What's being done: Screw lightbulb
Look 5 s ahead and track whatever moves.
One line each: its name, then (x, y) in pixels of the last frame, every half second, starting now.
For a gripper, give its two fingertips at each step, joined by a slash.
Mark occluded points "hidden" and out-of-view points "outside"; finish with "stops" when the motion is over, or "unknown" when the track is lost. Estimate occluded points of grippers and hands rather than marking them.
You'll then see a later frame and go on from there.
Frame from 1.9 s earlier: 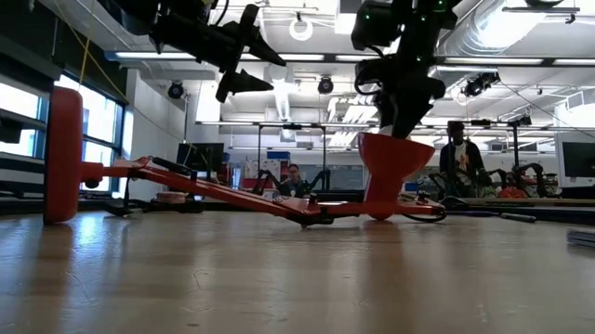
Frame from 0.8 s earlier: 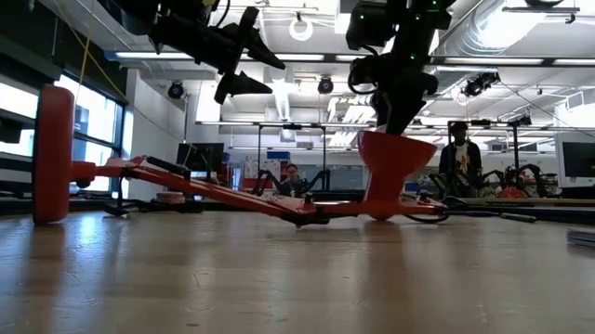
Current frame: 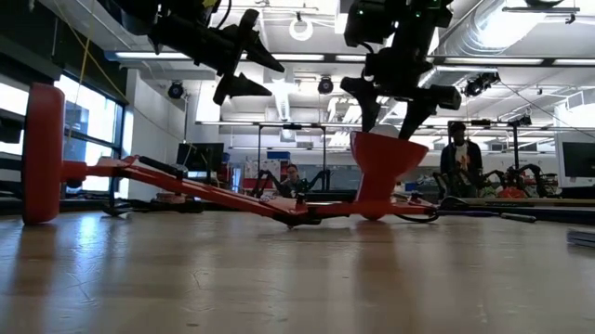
red desk lamp: (227, 173) (225, 173) (218, 173) (203, 171) (191, 168) (194, 172) (196, 172) stops
white lightbulb: (386, 140) (384, 140) (383, 139) (376, 136) (366, 130) (371, 135) stops
robot's right gripper: (396, 152)/(366, 145) (387, 150)/(368, 146) (371, 145)/(382, 147) (355, 138)/(386, 149) (348, 129)/(380, 142) (357, 142)/(388, 152) (347, 141)/(390, 157) (357, 115)/(379, 133) (377, 116)/(359, 121) (389, 138)/(352, 130) (392, 145)/(353, 138)

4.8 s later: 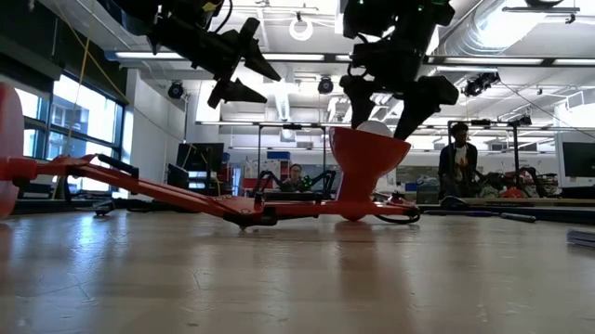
red desk lamp: (199, 173) (199, 173) (199, 173) (196, 171) (190, 169) (184, 170) (178, 172) (172, 173) (167, 173) stops
white lightbulb: (373, 136) (373, 136) (373, 136) (371, 135) (368, 132) (365, 134) (362, 135) (359, 134) (356, 134) (354, 136) (352, 137)
robot's right gripper: (392, 146)/(353, 138) (384, 144)/(356, 138) (379, 142)/(360, 140) (354, 134)/(372, 145) (345, 130)/(373, 144) (348, 128)/(368, 143) (368, 137)/(352, 136) (367, 138)/(345, 133) (362, 135)/(344, 132) (365, 136)/(343, 126) (356, 99)/(364, 115)

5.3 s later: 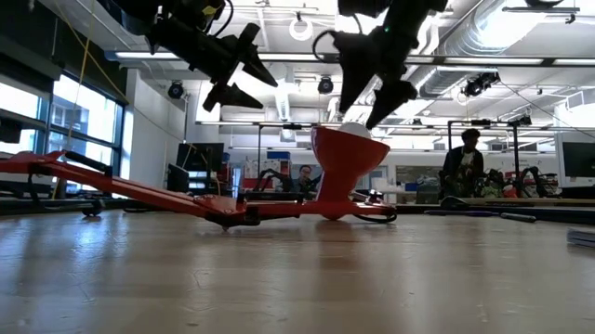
red desk lamp: (165, 174) (165, 174) (165, 174) (165, 174) (153, 173) (150, 173) stops
white lightbulb: (352, 137) (352, 137) (352, 137) (353, 137) (346, 135) (344, 135) stops
robot's right gripper: (342, 112)/(366, 128) (342, 121)/(366, 137) (340, 139)/(363, 152) (356, 146)/(358, 149) (359, 149)/(337, 140) (356, 147)/(334, 139) (360, 148)/(335, 140) (359, 119)/(331, 113) (324, 76)/(347, 108) (326, 98)/(355, 118) (332, 119)/(358, 128)

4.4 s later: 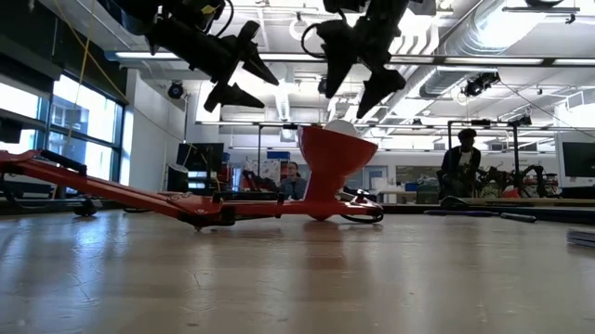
robot's right gripper: (328, 96)/(356, 117) (331, 117)/(358, 129) (326, 132)/(354, 142) (322, 142)/(350, 150) (336, 146)/(347, 150) (355, 152)/(331, 145) (342, 150)/(319, 141) (341, 150)/(321, 141) (321, 99)/(303, 95) (329, 112)/(349, 130) (324, 113)/(344, 128)

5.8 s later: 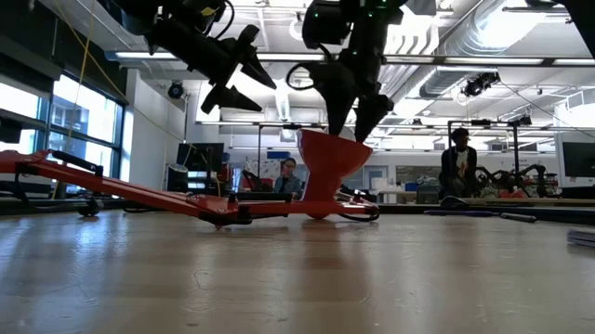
red desk lamp: (152, 174) (155, 174) (159, 174) (166, 173) (161, 172) (152, 173) stops
robot's right gripper: (334, 140)/(356, 148) (324, 144)/(347, 152) (337, 147)/(342, 149) (346, 150)/(324, 143) (337, 148)/(318, 140) (332, 146)/(314, 138) (340, 142)/(313, 131) (309, 87)/(309, 96) (311, 91)/(337, 110) (314, 126)/(344, 138) (313, 138)/(342, 146)

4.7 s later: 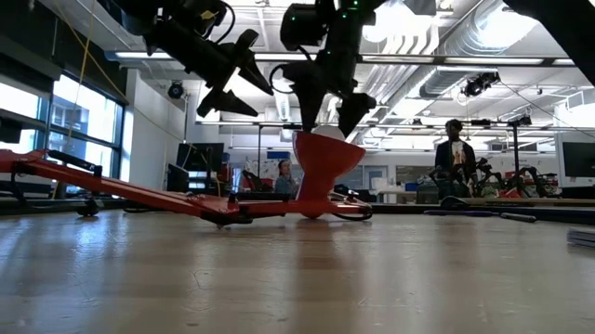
red desk lamp: (149, 174) (149, 174) (149, 174) (154, 173) (145, 173) (133, 173) (126, 173) stops
white lightbulb: (329, 141) (329, 141) (329, 141) (328, 141) (320, 140) (314, 139) stops
robot's right gripper: (308, 135)/(339, 146) (318, 142)/(346, 147) (318, 146)/(338, 151) (340, 150)/(323, 148) (329, 149)/(313, 146) (316, 147)/(302, 142) (321, 147)/(305, 143) (323, 120)/(305, 118) (285, 85)/(312, 99) (306, 101)/(335, 116) (301, 112)/(330, 123)

